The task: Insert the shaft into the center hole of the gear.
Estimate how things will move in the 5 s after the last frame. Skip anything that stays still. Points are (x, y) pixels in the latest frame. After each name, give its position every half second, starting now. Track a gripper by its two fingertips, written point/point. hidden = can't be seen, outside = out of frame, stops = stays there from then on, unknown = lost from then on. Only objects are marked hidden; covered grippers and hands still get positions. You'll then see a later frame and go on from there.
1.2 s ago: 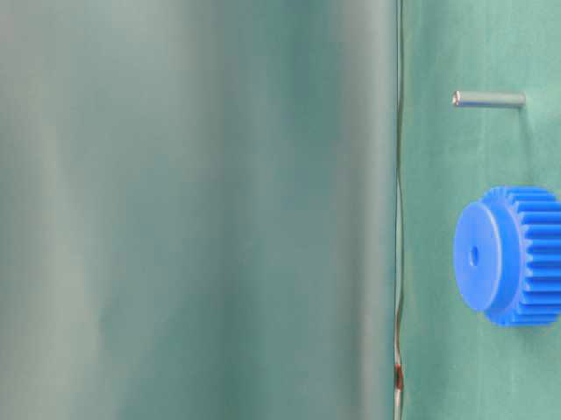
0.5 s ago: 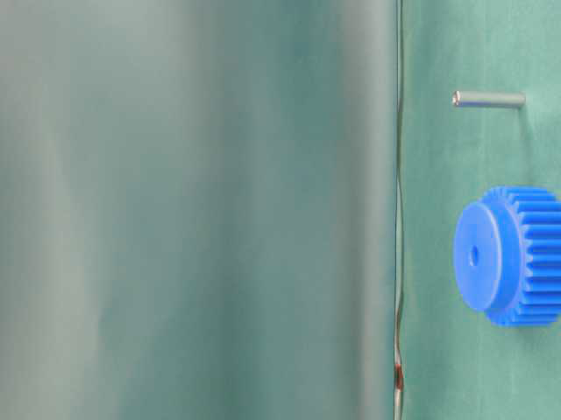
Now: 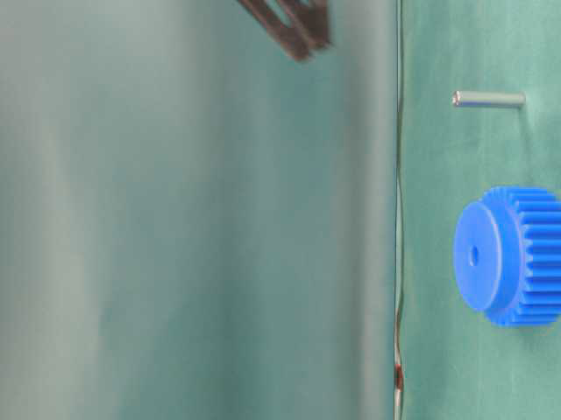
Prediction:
metal shaft: (489, 100) (489, 100) (489, 100) (473, 100) (458, 101) (423, 107) (404, 160) (407, 232) (421, 261) (438, 262) (429, 260)
black robot gripper: (326, 47)/(303, 60) (448, 101)/(416, 99) (479, 104)/(444, 101) (460, 103)/(434, 100) (441, 102)/(425, 99) (404, 106)/(394, 103) (385, 160)/(376, 156) (388, 235)/(378, 230) (402, 265)/(392, 259) (420, 266)/(409, 261) (410, 264)/(400, 259)

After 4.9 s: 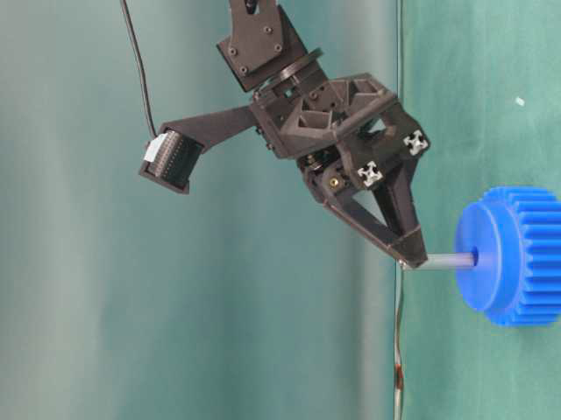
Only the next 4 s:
metal shaft: (438, 262) (409, 254) (432, 250) (441, 258) (442, 255) (444, 253) (452, 256) (485, 260) (493, 257)
black robot gripper: (420, 266)/(409, 261) (389, 256)/(380, 252) (413, 255)/(403, 251) (424, 265)/(413, 260) (425, 259)/(415, 254) (429, 255)/(418, 250) (437, 259)/(427, 255) (470, 267)/(458, 260) (435, 258)/(412, 250)

